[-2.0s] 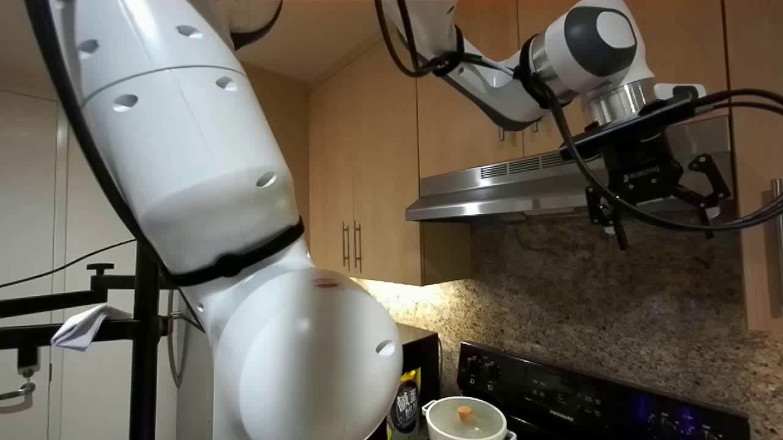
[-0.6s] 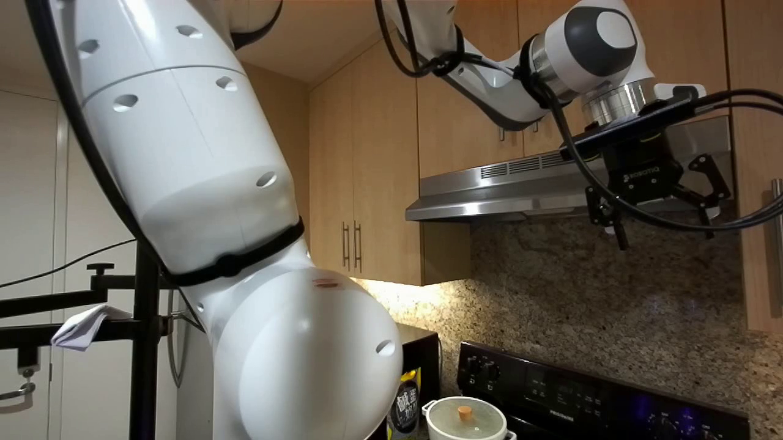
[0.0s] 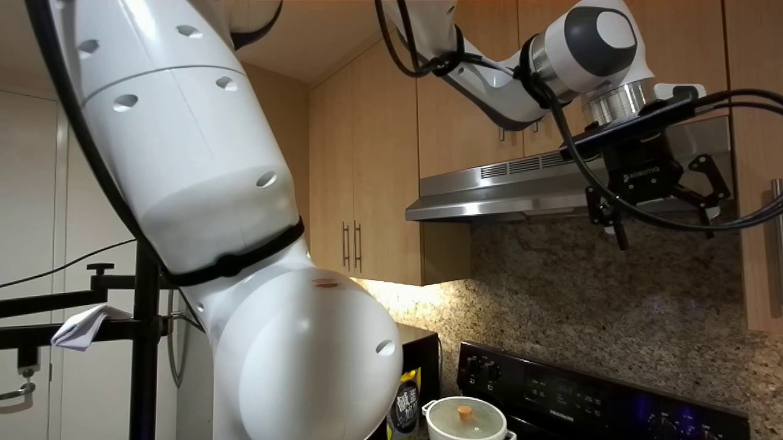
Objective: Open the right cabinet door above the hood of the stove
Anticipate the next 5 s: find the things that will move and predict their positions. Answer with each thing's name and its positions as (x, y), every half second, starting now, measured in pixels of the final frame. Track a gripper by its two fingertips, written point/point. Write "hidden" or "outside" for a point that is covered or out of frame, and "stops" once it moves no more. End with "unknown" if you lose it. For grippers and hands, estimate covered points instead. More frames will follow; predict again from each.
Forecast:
gripper: (709, 237)/(631, 249) (709, 237)/(631, 249) (709, 237)/(631, 249) (717, 139)/(642, 165) (680, 82)/(616, 111) (649, 70)/(596, 98) (616, 52)/(569, 79) (587, 59)/(545, 83) (573, 47)/(536, 74) (571, 37)/(536, 66) (558, 55)/(528, 81)

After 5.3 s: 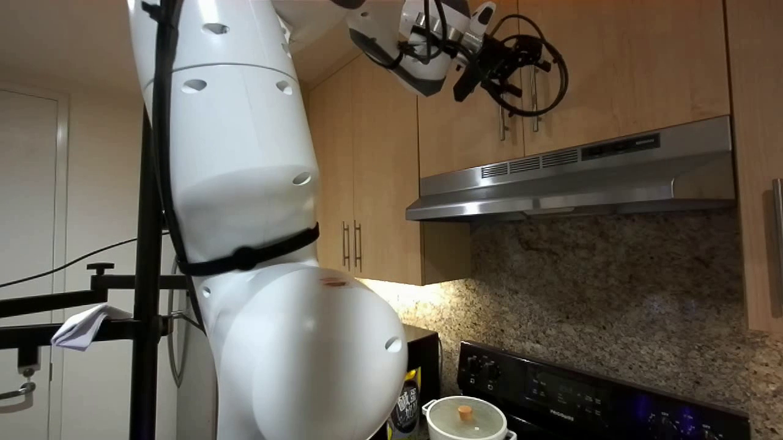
gripper: (548, 69)/(523, 92) (534, 81)/(513, 102) (540, 74)/(522, 95) (553, 73)/(535, 93) (564, 67)/(548, 88) (561, 66)/(547, 87) (560, 64)/(547, 86) (559, 63)/(546, 84) (556, 58)/(543, 80) (551, 48)/(537, 72) (556, 39)/(536, 66)

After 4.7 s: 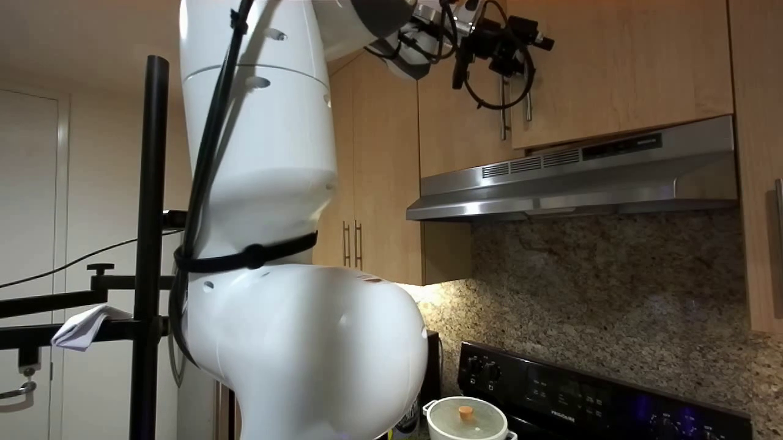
light wooden cabinet door with metal handle: (617, 65) (614, 63) (614, 62) (615, 61) (617, 59) (620, 58) (622, 57) (628, 55) (644, 51) (663, 47) (677, 43)
gripper: (552, 45)/(536, 70) (559, 34)/(535, 62) (568, 22)/(536, 54) (580, 8)/(540, 43) outside/(547, 29) outside/(553, 21) outside/(555, 19) outside/(565, 7) outside outside outside

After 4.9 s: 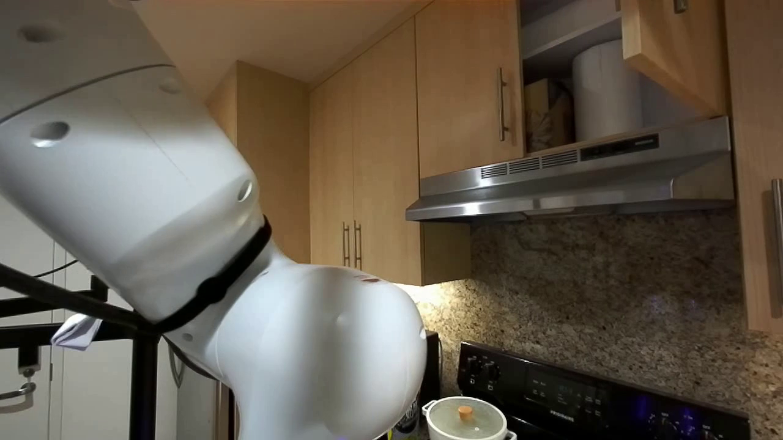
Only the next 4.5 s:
gripper: outside outside outside outside outside outside outside/(508, 19) (545, 26)/(484, 61) (559, 86)/(502, 111) (569, 124)/(514, 144)

